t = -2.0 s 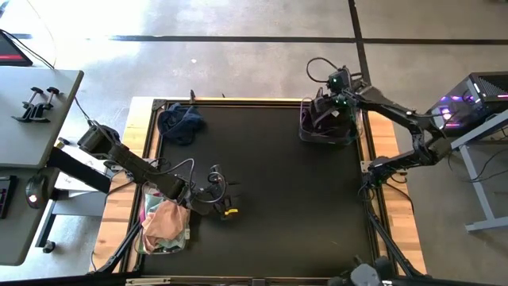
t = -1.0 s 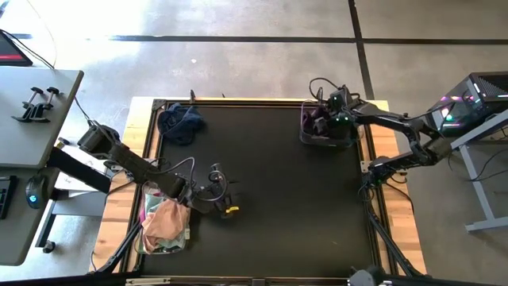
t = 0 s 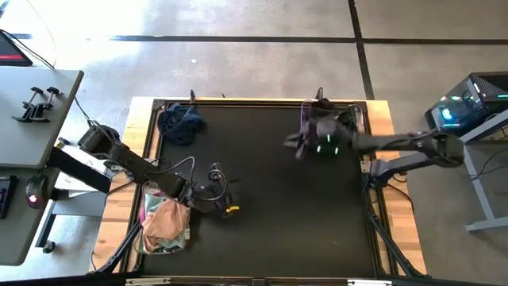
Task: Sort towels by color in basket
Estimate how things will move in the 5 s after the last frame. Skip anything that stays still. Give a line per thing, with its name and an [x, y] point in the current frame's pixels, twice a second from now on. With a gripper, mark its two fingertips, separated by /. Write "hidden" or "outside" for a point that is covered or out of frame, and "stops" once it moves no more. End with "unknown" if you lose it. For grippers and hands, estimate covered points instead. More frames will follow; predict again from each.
navy blue towel: [180, 123] [180, 123] [180, 123] [179, 123] [220, 147] [246, 169] [256, 186] [253, 192] [262, 176] [270, 180] [267, 186]
left gripper: [241, 195]/[240, 181] [236, 136]/[214, 123] [212, 132]/[198, 123] [189, 128]/[183, 123] [224, 146]/[222, 142] [242, 163]/[241, 159] [239, 175]/[238, 171] [233, 186]/[231, 175] [232, 192]/[230, 175] [243, 189]/[242, 173] [252, 182]/[250, 168]
right gripper: [285, 138]/[284, 145] [268, 173]/[266, 180] [261, 178]/[259, 185] [253, 183]/[251, 190] [266, 180]/[264, 187] [268, 179]/[267, 188] [260, 182]/[260, 192] [254, 183]/[255, 190] [272, 170]/[272, 174] [277, 171]/[276, 174] [272, 172]/[271, 178]

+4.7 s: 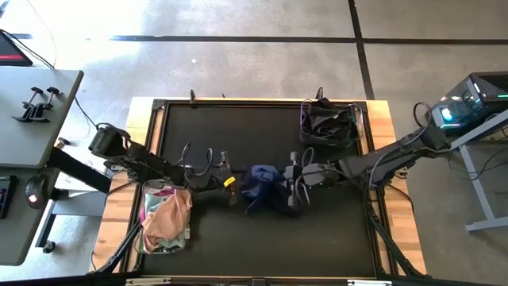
navy blue towel: [268, 189] [266, 183] [266, 179] [268, 177] [267, 177] [264, 177] [260, 176] [260, 174] [260, 172] [258, 176] [257, 184]
clear basket of colorful towels: [164, 217] [164, 217] [164, 217] [165, 215] [170, 211] [176, 207] [180, 203] stops
peach towel: [167, 218] [167, 218] [167, 218] [170, 217] [176, 215] [184, 212] [190, 210] stops
left gripper: [249, 187]/[248, 170] [254, 179]/[252, 166] [247, 178]/[245, 169] [249, 178]/[247, 168] [255, 175]/[254, 165] [257, 173]/[256, 166] [258, 173]/[256, 167] [254, 178]/[251, 169] [251, 183]/[246, 172] [252, 184]/[248, 174] [256, 183]/[253, 175]
right gripper: [271, 176]/[271, 180] [272, 169]/[271, 177] [283, 171]/[282, 182] [291, 177]/[289, 189] [284, 176]/[283, 187] [273, 171]/[272, 180] [264, 167]/[263, 174] [264, 165]/[263, 171] [264, 164]/[263, 169] [262, 168]/[262, 173] [259, 176]/[259, 182]

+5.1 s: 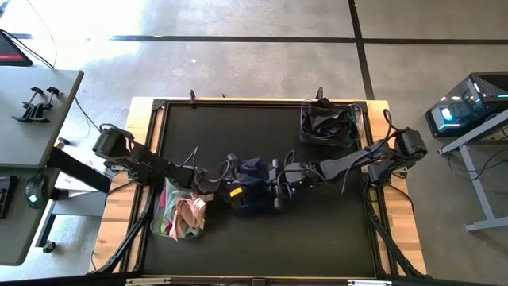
navy blue towel: [256, 186] [267, 192] [277, 196] [270, 194] [263, 193] [273, 181] [287, 167] [300, 154] [312, 140] [324, 126] [325, 125]
left gripper: [257, 183]/[254, 176] [258, 182]/[256, 177] [259, 181]/[257, 177] [261, 180]/[259, 175] [266, 178]/[264, 173] [261, 179]/[259, 171] [253, 180]/[250, 169] [244, 183]/[242, 168] [232, 187]/[231, 172] [219, 191]/[220, 176] [215, 185]/[217, 171]
right gripper: [258, 177]/[258, 184] [282, 184]/[282, 191] [308, 189]/[307, 197] [287, 189]/[287, 196] [266, 179]/[266, 185] [274, 170]/[274, 175] [289, 161]/[289, 166] [301, 152]/[302, 156] [308, 141]/[310, 145] [314, 130]/[317, 133] [313, 125]/[317, 129]

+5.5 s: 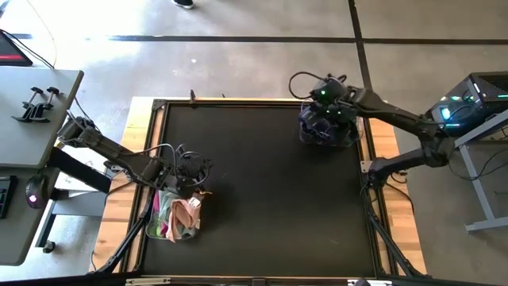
left gripper: [211, 180]/[214, 165] [211, 180]/[214, 165] [211, 180]/[214, 165] [214, 166]/[212, 159] [216, 165]/[212, 160] [223, 170]/[220, 163] [215, 159]/[214, 153] [198, 150]/[197, 143] [195, 151]/[194, 146] [197, 155]/[197, 149] [201, 162]/[200, 157]
right gripper: [312, 120]/[317, 125] [314, 132]/[318, 135] [314, 126]/[318, 130] [321, 118]/[322, 128] [302, 152]/[301, 161] [305, 163]/[305, 172] [319, 160]/[319, 168] [320, 171]/[322, 180] [323, 172]/[326, 180] [327, 171]/[328, 174] [322, 175]/[323, 177]

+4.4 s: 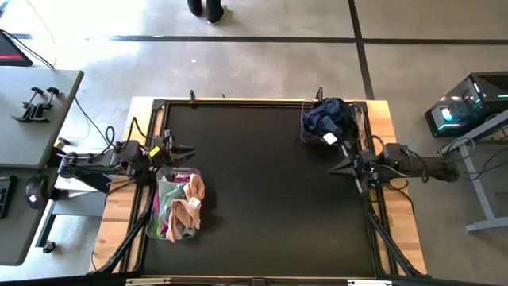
left gripper: [196, 153]/[196, 148] [200, 161]/[199, 155] stops

